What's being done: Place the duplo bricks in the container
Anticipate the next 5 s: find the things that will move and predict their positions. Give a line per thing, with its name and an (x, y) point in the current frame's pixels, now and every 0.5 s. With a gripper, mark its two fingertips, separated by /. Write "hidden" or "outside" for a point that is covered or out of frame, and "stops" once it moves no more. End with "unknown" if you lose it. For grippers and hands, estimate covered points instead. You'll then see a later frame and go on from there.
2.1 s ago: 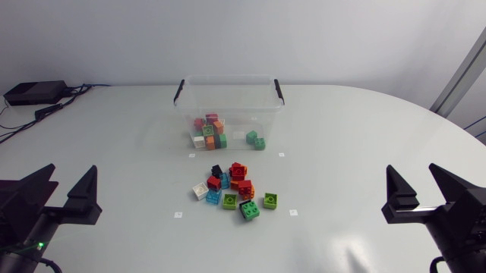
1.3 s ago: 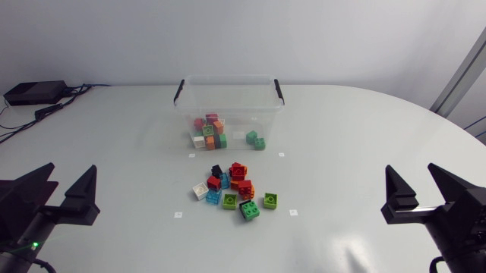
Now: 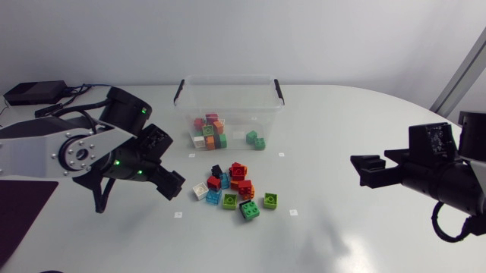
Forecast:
white duplo brick: (200, 190) (200, 190) (201, 190) (201, 190) (202, 190) (192, 163) (187, 120) (194, 93) (205, 99) (223, 134) (223, 134)
lime green duplo brick: (270, 200) (270, 200) (270, 200) (270, 200) (270, 200) (270, 201) (270, 201) (272, 183) (275, 140) (271, 77) (257, 74)
robot's left gripper: (158, 166)/(182, 187) (175, 180)/(192, 204) (186, 180)/(201, 201) (196, 193)/(203, 204) (200, 196)/(204, 204) (184, 172)/(189, 181) (184, 129)/(191, 137) (193, 97)/(201, 101) (196, 89)/(211, 94) (177, 84)/(198, 101) (183, 130)/(195, 158)
robot's right gripper: (346, 162)/(382, 157) (330, 179)/(362, 166) (319, 195)/(343, 171) (299, 205)/(314, 176) (278, 215)/(284, 185) (270, 217)/(274, 193) (269, 214)/(270, 204) (276, 191)/(278, 181) (274, 151)/(278, 142) (268, 90)/(275, 83) (253, 82)/(260, 77)

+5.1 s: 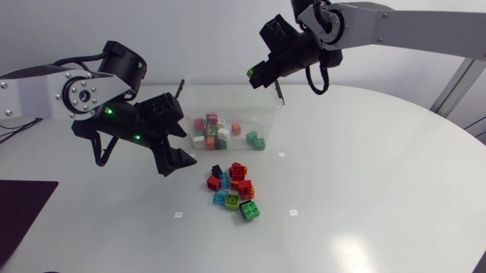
lime green duplo brick: (254, 73) (250, 123) (251, 125) (248, 125) hidden hidden hidden hidden (248, 125) stops
red duplo brick: (214, 183) (214, 183) (214, 183) (213, 183) (207, 187) (201, 190) (196, 172) (192, 141) (188, 110) (201, 88) (210, 121)
red duplo brick: (245, 187) (245, 187) (245, 187) (245, 187) (245, 188) (245, 189) (248, 184) (251, 175) (255, 167) (262, 136) (255, 98)
translucent blue duplo brick: (220, 198) (220, 198) (220, 198) (220, 199) (218, 205) (217, 211) stops
robot's left gripper: (186, 139)/(196, 168) (198, 152)/(202, 184) (208, 168)/(205, 199) (212, 175)/(208, 202) (217, 191)/(215, 201) (206, 193)/(205, 200) (182, 183)/(182, 191) (171, 162)/(171, 170) (182, 111)/(184, 119) (203, 89)/(207, 95) (199, 81)/(212, 94)
robot's right gripper: (251, 84)/(259, 78) (244, 90)/(263, 78) (257, 86)/(281, 71) (270, 135)/(291, 115) (267, 186)/(290, 168) (241, 199)/(269, 184) (237, 190)/(261, 182) (241, 194)/(257, 189) (249, 182)/(260, 179) (260, 144)/(272, 142) (250, 102)/(262, 101)

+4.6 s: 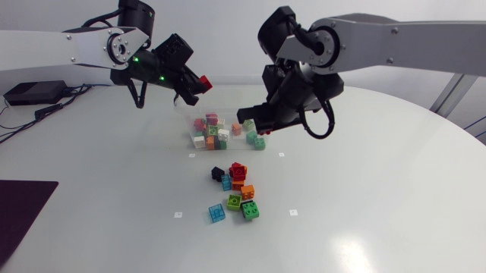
white duplo brick: (223, 134) (223, 134) (237, 141) (240, 142) (241, 143) (241, 143) hidden hidden hidden hidden (241, 143)
red duplo brick: (204, 84) (212, 130) (210, 134) stops
red duplo brick: (264, 128) (253, 91) (248, 84) (241, 110) (235, 134) (235, 134) hidden hidden hidden hidden (235, 134)
black duplo brick: (218, 174) (218, 174) (218, 174) (218, 174) (218, 174) (218, 174) (208, 154) (197, 135) (190, 113) (195, 89) (208, 105)
red duplo brick: (238, 173) (238, 173) (238, 173) (238, 173) (238, 173) (238, 173) (238, 173) (238, 173) (238, 173) (241, 168) (253, 143)
robot's left gripper: (204, 87)/(208, 92) (195, 79)/(211, 94) (190, 112)/(202, 141) (202, 139)/(206, 170) (216, 165)/(214, 195) (224, 169)/(219, 193) (218, 181)/(217, 188) (196, 150)/(197, 157) (191, 114)/(194, 121) (198, 92)/(202, 98) (205, 90)/(213, 98)
robot's right gripper: (259, 136)/(271, 134) (248, 97)/(260, 96) (243, 87)/(254, 86) (236, 90)/(260, 88) (249, 78)/(283, 74) (257, 146)/(288, 138) (237, 172)/(266, 161) (230, 183)/(255, 173) (231, 179)/(249, 172) (235, 176)/(245, 172) (250, 146)/(261, 143)

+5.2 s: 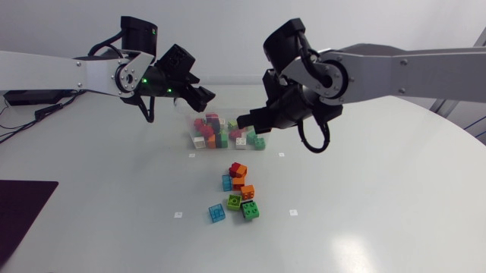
black duplo brick: (216, 125) (229, 132) (229, 132) (229, 132) (229, 132) (229, 132) hidden hidden hidden hidden (229, 132)
red duplo brick: (262, 126) (262, 86) (256, 85) (248, 100) (239, 114) (231, 129) hidden hidden hidden hidden (231, 129)
translucent blue duplo brick: (216, 213) (216, 213) (216, 213) (217, 214) (217, 215) (217, 215) (203, 193) (189, 170) (178, 152) (178, 152) (182, 116)
green and black duplo brick: (250, 210) (250, 210) (250, 210) (250, 210) (250, 210) (250, 210) (250, 210) (250, 210) (250, 210) (251, 211) (260, 189)
robot's left gripper: (200, 83)/(216, 99) (189, 105)/(206, 132) (204, 171)/(211, 205) (207, 197)/(211, 232) (213, 198)/(220, 229) (216, 217)/(218, 228) (203, 202)/(206, 213) (185, 168)/(190, 178) (177, 155)/(183, 165) (177, 154)/(183, 164) (182, 120)/(189, 129)
robot's right gripper: (257, 130)/(268, 128) (255, 91)/(267, 90) (249, 88)/(260, 87) (240, 87)/(267, 85) (265, 99)/(299, 95) (268, 162)/(302, 151) (258, 209)/(287, 193) (243, 219)/(270, 203) (240, 217)/(266, 206) (246, 217)/(261, 211) (255, 196)/(267, 192)

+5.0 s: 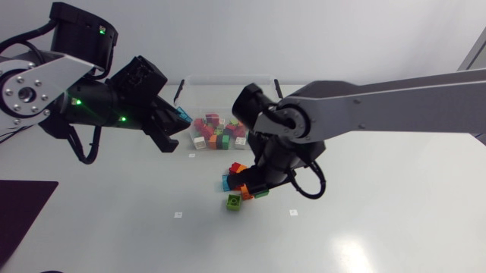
translucent blue duplo brick: (182, 116) (200, 96) (228, 106) (261, 134) (261, 134) (261, 133) (260, 133) (260, 133) (260, 133) hidden hidden
green and black duplo brick: (260, 189) (278, 144) (273, 102) (263, 98) (260, 110) (256, 122) (254, 130) (254, 130) (254, 130) hidden hidden
translucent blue duplo brick: (226, 183) (226, 183) (226, 183) (226, 183) (226, 183) (226, 183) (226, 182) (226, 179) (218, 171) (194, 153) (178, 139)
robot's left gripper: (182, 120)/(189, 129) (198, 97)/(205, 103) (195, 86)/(214, 98) (181, 96)/(201, 122) (197, 150)/(207, 183) (212, 169)/(219, 199) (220, 165)/(227, 192) (226, 168)/(231, 188) (220, 176)/(222, 185) (196, 155)/(200, 165) (170, 127)/(176, 137)
robot's right gripper: (255, 196)/(267, 192) (273, 150)/(286, 148) (268, 107)/(280, 107) (252, 94)/(263, 95) (243, 91)/(266, 90) (260, 73)/(295, 72) (276, 128)/(309, 122) (266, 167)/(293, 153) (256, 186)/(275, 166) (238, 176)/(258, 159) (231, 180)/(250, 164)

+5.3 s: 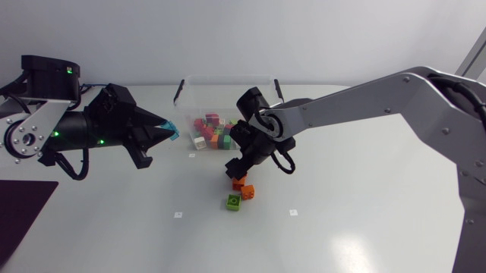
translucent blue duplo brick: (170, 131) (180, 114) (190, 98) (199, 123) (199, 135) hidden hidden hidden hidden hidden (198, 135)
red and orange duplo brick: (238, 170) (241, 158) (244, 147) (253, 128) (252, 100) (247, 89) (242, 114) (238, 134) stops
lime green duplo brick: (234, 202) (234, 202) (234, 202) (234, 202) (234, 202) (234, 202) (234, 202) (234, 202) (232, 204) (218, 192) (201, 170)
robot's left gripper: (169, 126)/(175, 136) (173, 99)/(180, 106) (188, 86)/(195, 92) (194, 87)/(213, 103) (194, 112)/(210, 138) (216, 146)/(223, 179) (226, 184)/(226, 218) (235, 196)/(232, 227) (235, 205)/(234, 217) (217, 198)/(216, 210) (195, 158)/(197, 169)
robot's right gripper: (232, 178)/(249, 164) (236, 173)/(244, 166) (240, 158)/(248, 152) (251, 130)/(260, 124) (249, 100)/(259, 95) (243, 91)/(253, 88) (238, 88)/(257, 82) (248, 89)/(277, 79) (249, 144)/(277, 131) (243, 183)/(270, 169) (236, 198)/(261, 184)

